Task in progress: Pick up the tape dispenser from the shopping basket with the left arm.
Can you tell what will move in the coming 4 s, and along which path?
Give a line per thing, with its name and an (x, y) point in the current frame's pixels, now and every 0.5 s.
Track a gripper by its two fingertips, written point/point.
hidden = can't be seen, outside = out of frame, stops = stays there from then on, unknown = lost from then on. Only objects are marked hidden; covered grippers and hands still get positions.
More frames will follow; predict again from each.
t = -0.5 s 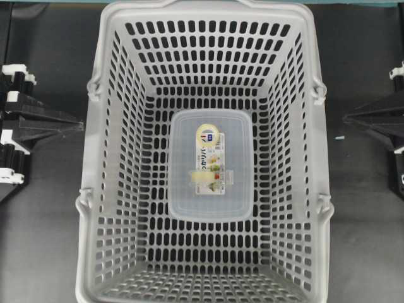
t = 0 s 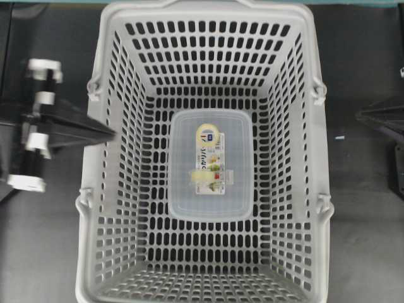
clear tape dispenser with yellowish tape: (211, 177) (211, 177) (211, 177) (211, 177) (215, 161) (219, 144) (222, 138) (225, 140) (227, 141)
left gripper: (116, 133)/(114, 137) (145, 138)/(144, 155) (175, 142)/(174, 173) (204, 146)/(204, 191) (206, 138)/(206, 172) (208, 130)/(208, 153) (210, 128)/(210, 145) (213, 130)/(214, 147) (215, 131)/(216, 148)
right gripper: (356, 114)/(356, 117) (360, 110)/(362, 126) (364, 106)/(368, 135) (368, 102)/(374, 144) (368, 102)/(374, 146) stops

